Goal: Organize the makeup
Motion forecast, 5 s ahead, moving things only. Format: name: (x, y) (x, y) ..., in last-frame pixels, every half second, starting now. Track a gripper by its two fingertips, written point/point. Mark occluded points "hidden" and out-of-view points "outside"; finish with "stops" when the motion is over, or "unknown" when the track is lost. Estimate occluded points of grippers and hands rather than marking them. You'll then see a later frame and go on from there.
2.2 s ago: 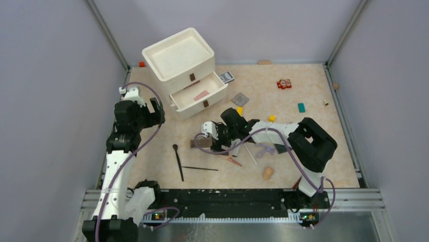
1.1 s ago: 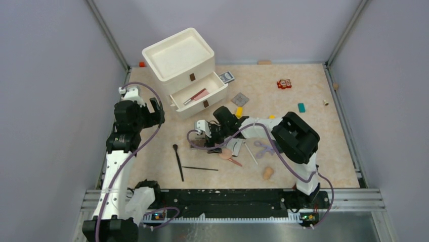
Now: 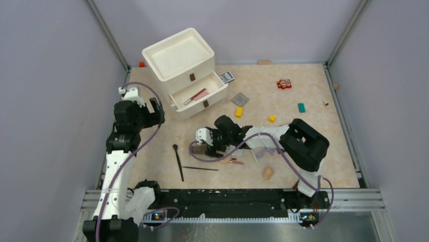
long brown eyeshadow palette: (204, 150) (203, 150) (203, 149) hidden hidden hidden hidden (190, 90) stops
robot's right gripper: (209, 156)/(209, 141) (209, 158)/(208, 144) (205, 157)/(204, 144) (204, 155)/(203, 146) (210, 158)/(208, 149) (205, 126)/(203, 115) (200, 99)/(196, 89) (198, 96)/(193, 81) (207, 97)/(216, 79) (238, 112)/(257, 110) (249, 126)/(267, 127)

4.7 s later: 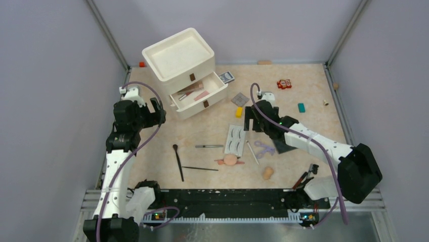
robot's right gripper: (247, 123)/(265, 123) (250, 127)/(268, 129) (238, 101)/(255, 108) (231, 94)/(245, 103) (235, 97)/(248, 106) (239, 96)/(248, 102) (261, 102)/(265, 104) (251, 92)/(261, 96) (237, 94)/(251, 98) (237, 94)/(252, 97) (242, 98)/(256, 101)

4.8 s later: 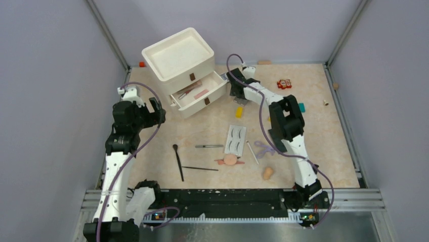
small gray square palette: (242, 98) (250, 105) (255, 104) (237, 89) (197, 89) (200, 88) (203, 87) stops
robot's right gripper: (239, 95)/(253, 97) (245, 101)/(258, 105) (256, 106)/(266, 108) (229, 76)/(241, 76) (192, 92)/(201, 85) (194, 87)/(204, 80) (201, 82)/(215, 76) (258, 76)/(274, 81) (281, 106)/(296, 114) (273, 125)/(288, 132) (290, 142)/(303, 155)

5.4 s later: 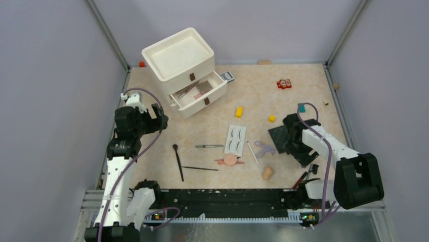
robot's right gripper: (290, 154)/(304, 166) (292, 162)/(304, 174) (291, 162)/(302, 172) (293, 159)/(303, 169) (306, 164)/(306, 165) (308, 170)/(308, 170) (303, 174)/(303, 174) (301, 173)/(301, 173) (308, 167)/(308, 167) (309, 175)/(309, 175) (308, 177)/(308, 177)

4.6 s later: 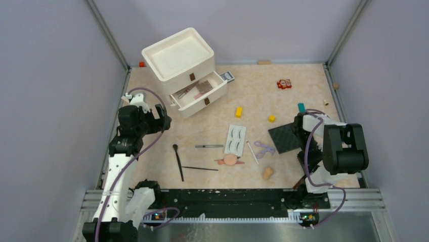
dark red lip gloss tube: (300, 181) (300, 181) (300, 183) (297, 180) (294, 176) (294, 176) (292, 175) (283, 168) (275, 164) stops
robot's right gripper: (309, 175)/(309, 175) (307, 176)/(307, 177) (302, 180)/(302, 180) (299, 157)/(300, 158) (303, 164)/(307, 167) (303, 178)/(304, 178) (301, 179)/(301, 179) (293, 170)/(293, 170) (285, 160)/(285, 160) (285, 148)/(285, 148) (278, 151)/(281, 153)

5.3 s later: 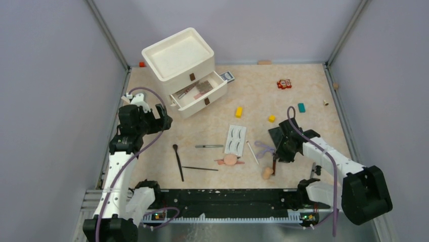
dark red lip gloss tube: (274, 164) (275, 163) (272, 132) (238, 102) (206, 88) (192, 94) (187, 97) stops
beige makeup sponge: (267, 173) (257, 171) (247, 172) (239, 175) stops
robot's left gripper: (153, 123)/(171, 119) (153, 123)/(171, 119) (153, 123)/(171, 119) (153, 122)/(171, 119) (153, 122)/(170, 118) (153, 122)/(170, 118) (152, 122)/(170, 118) (152, 123)/(170, 118) (148, 111)/(166, 106) (144, 97)/(162, 91) (143, 84)/(158, 76)
robot's right gripper: (275, 158)/(279, 160) (274, 159)/(275, 159) (284, 124)/(285, 125) (241, 99)/(242, 100) (205, 79)/(205, 80) (198, 80)/(205, 85) (238, 71)/(246, 74) (297, 107)/(307, 112) (277, 110)/(286, 112) (234, 114)/(242, 115) (227, 117)/(235, 117)

